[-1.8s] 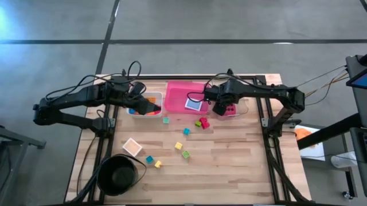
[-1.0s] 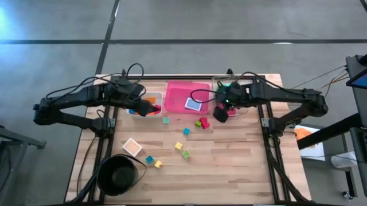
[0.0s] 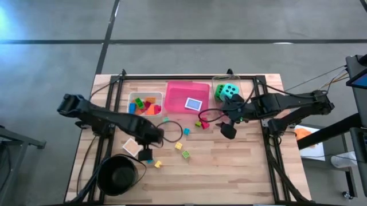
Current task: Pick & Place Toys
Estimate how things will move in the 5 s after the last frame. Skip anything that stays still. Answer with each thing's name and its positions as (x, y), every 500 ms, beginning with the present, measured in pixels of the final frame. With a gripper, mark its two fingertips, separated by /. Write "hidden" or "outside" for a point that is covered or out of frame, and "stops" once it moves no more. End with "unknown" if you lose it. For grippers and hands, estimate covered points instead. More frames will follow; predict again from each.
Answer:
robot's left gripper: (149, 141)/(150, 153) (149, 151)/(149, 164) (148, 152)/(152, 164) (146, 152)/(149, 161) (147, 153)/(148, 158) (149, 148)/(151, 152) (141, 115)/(145, 117) (141, 108)/(145, 110) (149, 106)/(153, 108) (150, 110)/(153, 111) (151, 109)/(155, 111)

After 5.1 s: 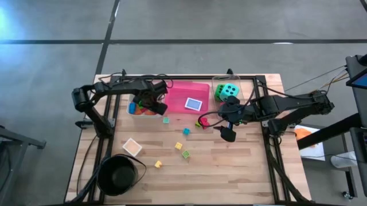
robot's left gripper: (151, 109)/(155, 111) (151, 109)/(155, 111) (147, 108)/(158, 113) (149, 108)/(161, 111) (148, 104)/(159, 108) (146, 102)/(156, 109) (141, 101)/(149, 111) (142, 102)/(151, 111) (141, 101)/(149, 110) (139, 116)/(148, 124) (134, 130)/(144, 139)

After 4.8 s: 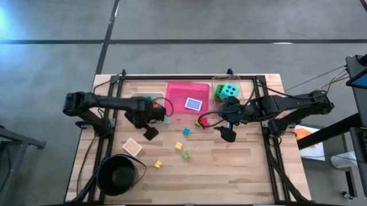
orange and white card deck: (132, 147) (132, 147) (136, 146) (142, 145) (147, 143) (150, 142) stops
robot's left gripper: (137, 126)/(146, 135) (132, 136)/(142, 145) (129, 142)/(141, 150) (133, 149)/(144, 155) (147, 146)/(158, 151) (156, 142)/(164, 149) (160, 134)/(157, 147) (158, 136)/(151, 148) (159, 138)/(151, 149) stops

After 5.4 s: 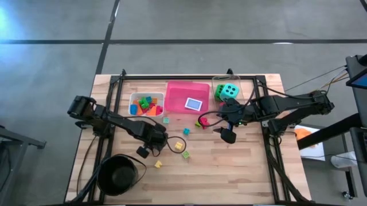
orange and white card deck: (151, 144) (160, 126) (168, 109) (176, 92) (178, 96) (175, 102) stops
robot's left gripper: (157, 142)/(156, 144) (166, 140)/(164, 142) (184, 98)/(185, 99) (183, 85)/(185, 86) (185, 92)/(186, 93) (180, 98)/(182, 99) (179, 100)/(181, 101) (179, 101)/(180, 102) (177, 100)/(182, 103) (178, 100)/(184, 104) (181, 98)/(186, 102)

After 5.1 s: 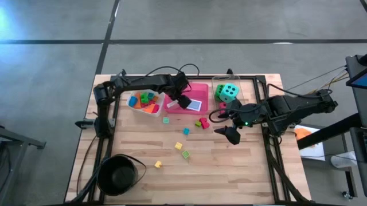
robot's left gripper: (180, 98)/(185, 102) (174, 95)/(176, 99) (175, 104)/(175, 104) (173, 107)/(173, 107) (172, 103)/(172, 103) (172, 101)/(172, 101) (170, 104)/(171, 105) (165, 119)/(167, 126) (153, 136)/(157, 147) (153, 152)/(159, 163) (153, 158)/(160, 168)

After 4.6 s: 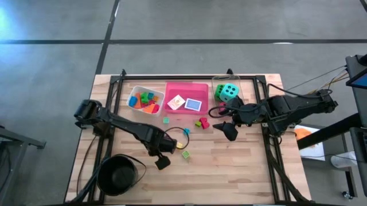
robot's left gripper: (154, 154)/(161, 164) (154, 158)/(160, 168) (156, 159)/(162, 168) (157, 160)/(161, 167) (158, 162)/(160, 165) (163, 153)/(164, 156) (160, 118)/(162, 120) (154, 98)/(156, 99) stops
robot's right gripper: (213, 126)/(219, 114) (213, 126)/(219, 115) (213, 126)/(219, 115) (213, 126)/(219, 115) (213, 127)/(219, 115) (213, 127)/(219, 115) (213, 126)/(218, 115) (213, 124)/(219, 113) (213, 123)/(219, 112) (212, 119)/(219, 108) (212, 119)/(218, 109)

